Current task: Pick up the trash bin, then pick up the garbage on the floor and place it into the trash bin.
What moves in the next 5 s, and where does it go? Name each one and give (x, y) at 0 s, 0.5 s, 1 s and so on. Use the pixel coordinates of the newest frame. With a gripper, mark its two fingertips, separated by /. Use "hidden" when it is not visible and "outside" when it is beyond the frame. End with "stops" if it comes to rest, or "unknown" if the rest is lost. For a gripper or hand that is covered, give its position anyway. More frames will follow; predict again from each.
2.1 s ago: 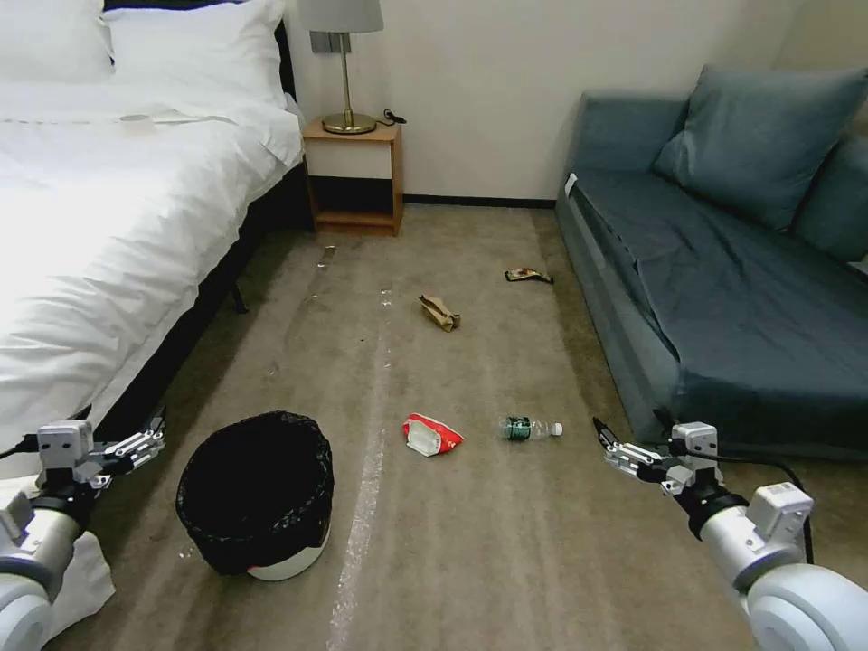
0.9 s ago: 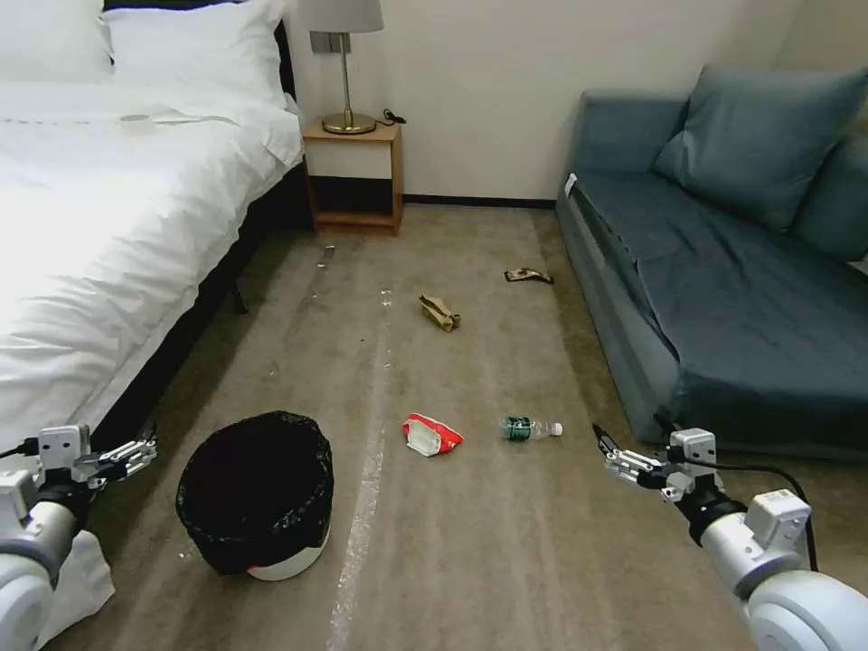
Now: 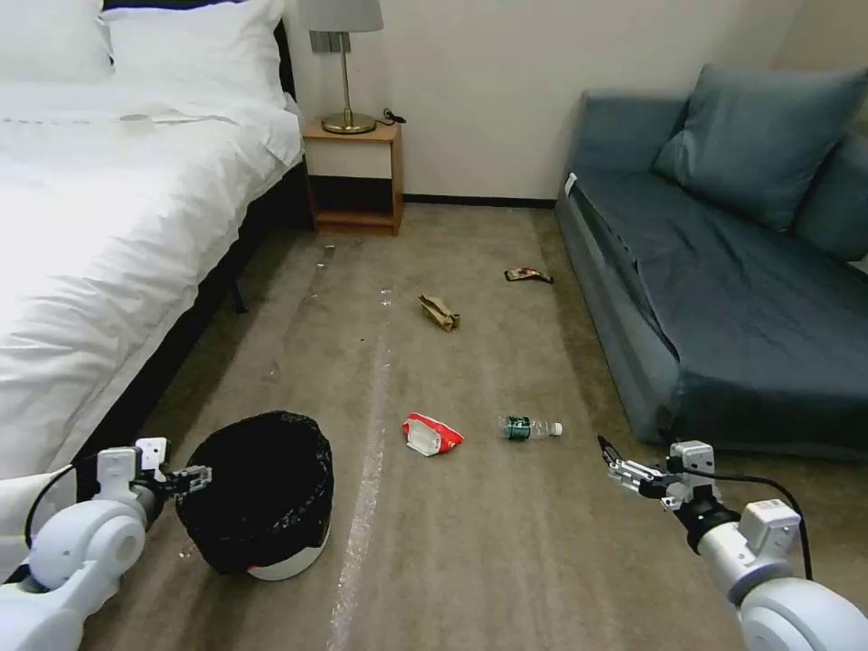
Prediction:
trash bin with black liner: (255, 495) (255, 495) (257, 491) (259, 474) (252, 451) (241, 437) (234, 432) stops
clear plastic bottle with green label: (529, 429) (529, 429) (529, 429) (529, 429) (529, 429) (529, 429) (529, 429) (530, 430) (531, 434) (532, 438) (534, 446)
crushed red and white paper cup: (431, 434) (431, 434) (431, 434) (431, 434) (431, 434) (431, 434) (431, 434) (431, 436) (431, 440) (431, 444) (431, 452)
robot's left gripper: (148, 473)/(209, 468) (167, 464)/(223, 458) (190, 473)/(217, 470) (197, 467)/(205, 466) (185, 434)/(189, 434) (180, 412)/(182, 412) (170, 399)/(173, 399) (167, 403)/(170, 404) stops
robot's right gripper: (660, 433)/(600, 440) (648, 436)/(590, 442) (645, 435)/(586, 440) (647, 436)/(588, 442) (649, 441)/(590, 443) (647, 448)/(589, 450) (649, 450)/(589, 454) (647, 456)/(588, 460) (645, 460)/(586, 465) stops

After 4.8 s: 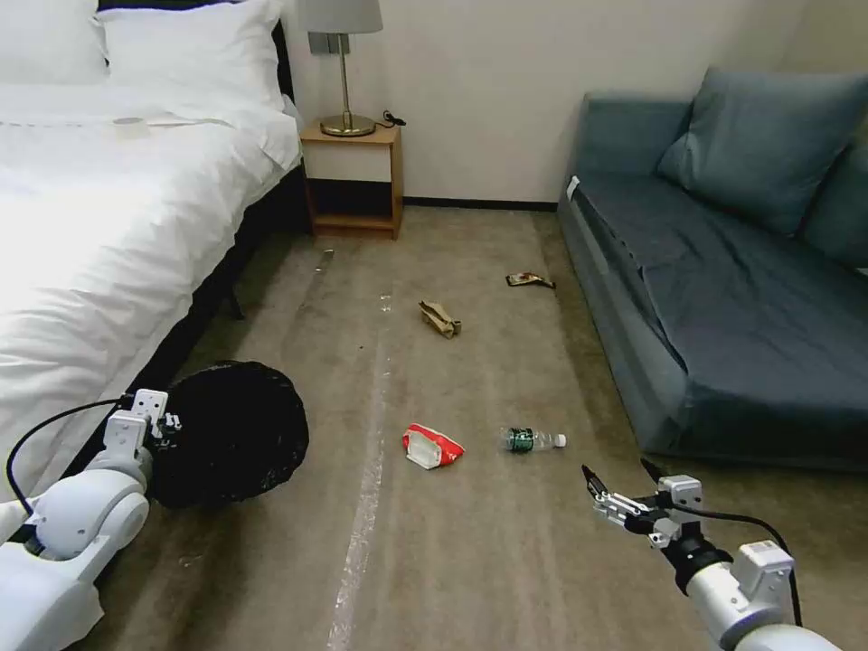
trash bin with black liner: (228, 434) (229, 434) (229, 434) (231, 433) (231, 434) (232, 436) (236, 438) (254, 442) (271, 455) (250, 449) (243, 445)
clear plastic bottle with green label: (533, 441) (535, 454) (538, 472) (542, 492) (547, 513) (553, 536) stops
crushed red and white paper cup: (431, 446) (431, 460) (431, 478) (431, 498) (432, 520) (433, 544) stops
robot's left gripper: (167, 406)/(169, 407) (167, 405)/(170, 405) (167, 407)/(169, 407) (170, 404)/(172, 405) (171, 406)/(173, 407) (170, 408)/(172, 408) (171, 411)/(173, 411) (202, 413)/(204, 413) (217, 424)/(219, 425) (196, 419)/(198, 420) (189, 411)/(191, 411)
robot's right gripper: (644, 463)/(585, 470) (643, 465)/(584, 472) (639, 471)/(580, 477) (641, 474)/(582, 479) (638, 475)/(580, 481) (633, 477)/(576, 484) (625, 496)/(571, 514) (627, 560)/(584, 598) (615, 567)/(578, 610) (609, 547)/(578, 593) (620, 544)/(591, 587)

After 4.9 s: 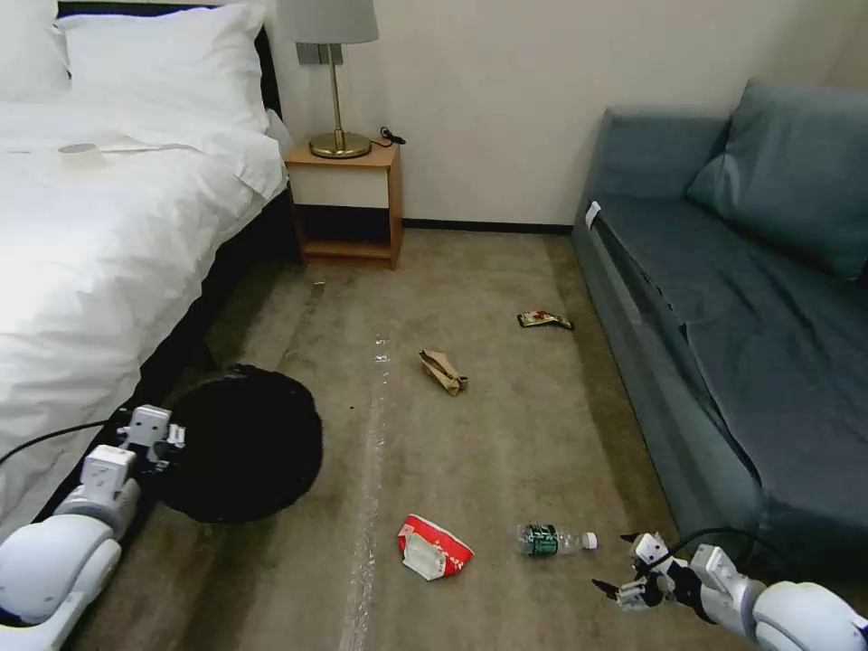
trash bin with black liner: (240, 444) (255, 453) (261, 458) (266, 464) (267, 461) (269, 463) (278, 464) (302, 461) (317, 457) stops
clear plastic bottle with green label: (553, 540) (553, 540) (553, 540) (557, 542) (556, 544) (546, 529) (530, 498) (489, 431) (404, 407) (330, 406) (298, 430)
robot's left gripper: (177, 409)/(179, 409) (195, 418)/(197, 418) (204, 426)/(206, 427) (205, 428)/(208, 428) (207, 425)/(209, 426) (204, 428)/(206, 429) (215, 428)/(218, 428) (248, 426)/(250, 426) (261, 429)/(263, 430) stops
robot's right gripper: (624, 537)/(595, 581) (565, 536)/(539, 577) (543, 527)/(519, 565) (556, 528)/(532, 564) (557, 533)/(535, 566) (542, 537)/(533, 551) (520, 497)/(515, 505) (478, 412)/(471, 421) (390, 389)/(382, 398) (318, 405)/(309, 413) (317, 399)/(286, 420)

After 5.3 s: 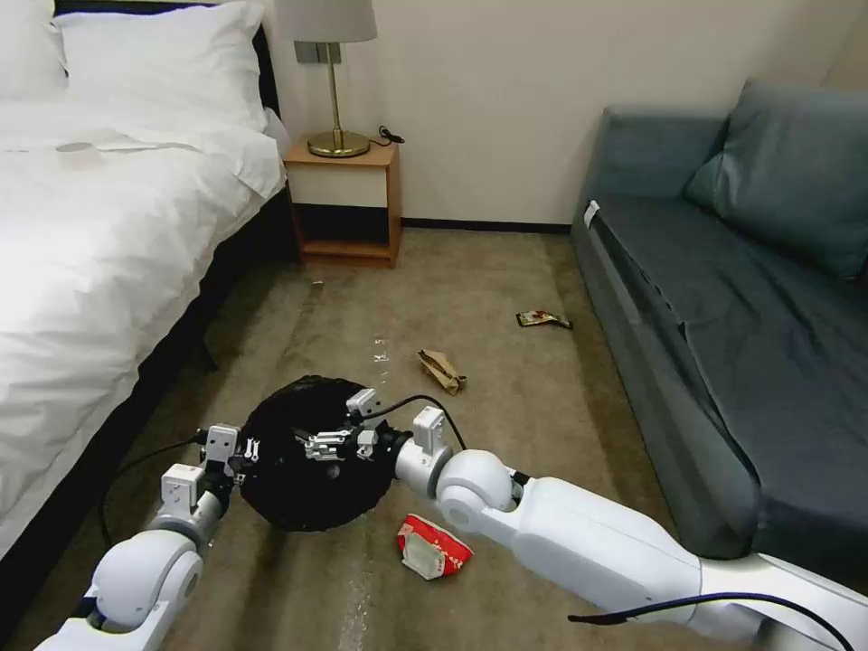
trash bin with black liner: (317, 453) (287, 456) (273, 461) (270, 466) (269, 470) (267, 474) (267, 477) (274, 477) (282, 476) (296, 473) (294, 466)
clear plastic bottle with green label: (294, 465) (266, 466) (254, 470) (252, 473) (251, 477) (251, 480) (251, 482) (258, 482) (266, 481) (280, 480) (278, 473)
crushed red and white paper cup: (433, 547) (433, 547) (433, 547) (433, 547) (433, 547) (426, 548) (425, 550) (431, 499) (439, 435) (362, 421) (256, 453)
robot's left gripper: (256, 426)/(258, 426) (220, 427)/(222, 427) (211, 432)/(213, 432) (205, 437)/(207, 438) (204, 440)/(207, 440) (203, 445)/(205, 446) (203, 448)/(206, 449) (206, 450)/(208, 451) (219, 448)/(221, 448) (237, 445)/(239, 446) (238, 439)/(239, 439)
robot's right gripper: (336, 397)/(292, 429) (419, 434)/(381, 467) (449, 523)/(416, 563) (442, 536)/(412, 576) (430, 536)/(400, 574) (434, 549)/(416, 572) (417, 557)/(417, 558) (431, 520)/(431, 520) (439, 446)/(439, 446) (365, 419)/(365, 419) (249, 454)/(249, 454)

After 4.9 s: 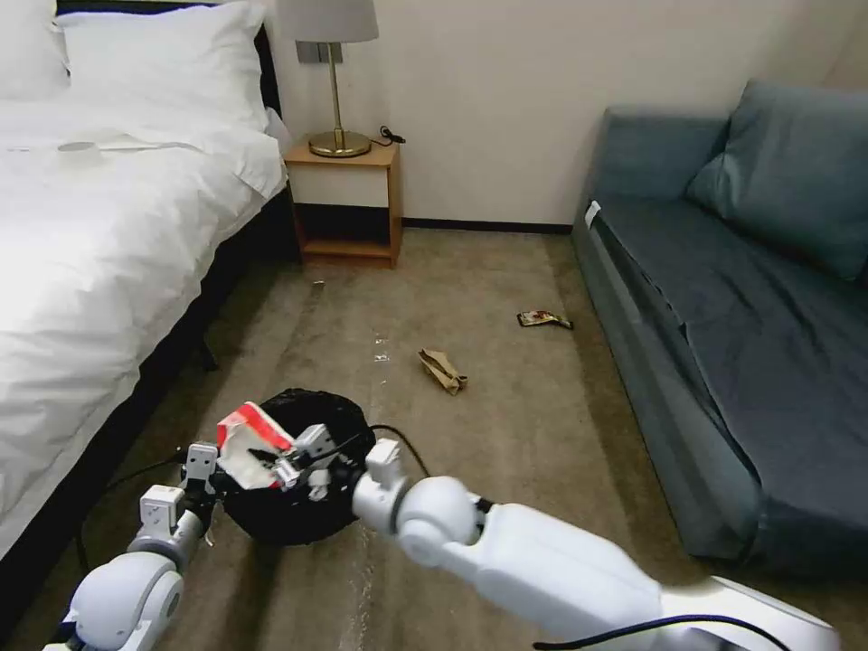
trash bin with black liner: (297, 467) (282, 465) (265, 465) (250, 464) (246, 462) (244, 472) (244, 480) stops
clear plastic bottle with green label: (281, 473) (266, 472) (251, 473) (238, 472) (233, 470) (231, 482) (231, 489) stops
crushed red and white paper cup: (256, 446) (256, 479) (256, 477) (253, 474) (246, 469) (243, 481) (245, 488) (245, 489) (244, 487) stops
robot's left gripper: (239, 440)/(241, 440) (221, 439)/(223, 439) (209, 437)/(211, 437) (180, 438)/(183, 438) (179, 429)/(181, 430) (172, 441)/(175, 442) (171, 448)/(174, 449) (174, 449)/(177, 450) (172, 451)/(174, 451) (171, 448)/(174, 448) (166, 447)/(169, 447)
robot's right gripper: (255, 452)/(255, 452) (268, 450)/(248, 468) (326, 407)/(282, 438) (469, 369)/(423, 378) (600, 411)/(553, 414) (628, 427)/(580, 428) (627, 441)/(579, 442) (626, 442)/(578, 443) (626, 445)/(579, 446) (626, 448)/(579, 449) (621, 450)/(574, 451)

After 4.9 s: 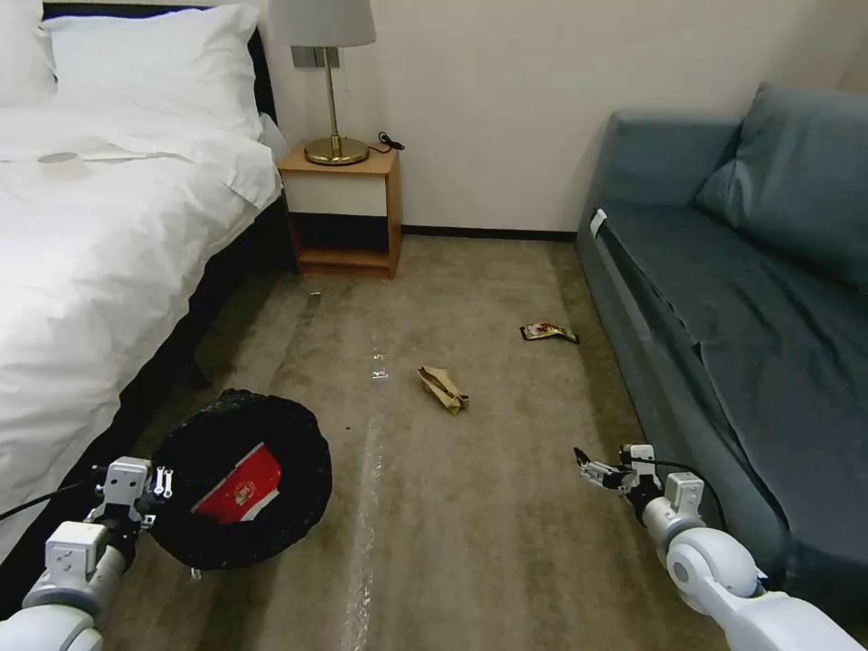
trash bin with black liner: (240, 480) (236, 472) (237, 470) (235, 470) (233, 473) (232, 469) (234, 467) (236, 468) (237, 465) (237, 457) (235, 449)
clear plastic bottle with green label: (226, 490) (222, 482) (223, 479) (222, 480) (219, 482) (219, 478) (220, 476) (223, 477) (224, 474) (223, 466) (222, 458)
crushed red and white paper cup: (240, 486) (236, 479) (237, 477) (235, 477) (232, 479) (232, 475) (235, 474) (237, 474) (238, 471) (238, 462) (237, 456)
robot's left gripper: (168, 448)/(170, 448) (163, 440)/(165, 441) (166, 438)/(168, 438) (162, 438)/(165, 439) (160, 441)/(163, 441) (159, 437)/(162, 438) (162, 434)/(164, 435) (164, 437)/(166, 438) (165, 434)/(168, 435) (163, 426)/(165, 427) (162, 420)/(164, 421)
robot's right gripper: (623, 449)/(576, 451) (618, 449)/(572, 450) (616, 450)/(570, 451) (614, 453)/(568, 454) (615, 457)/(568, 458) (614, 458)/(568, 459) (614, 457)/(568, 459) (614, 459)/(569, 461) (613, 459)/(567, 461) (606, 457)/(562, 461) (572, 460)/(530, 468)

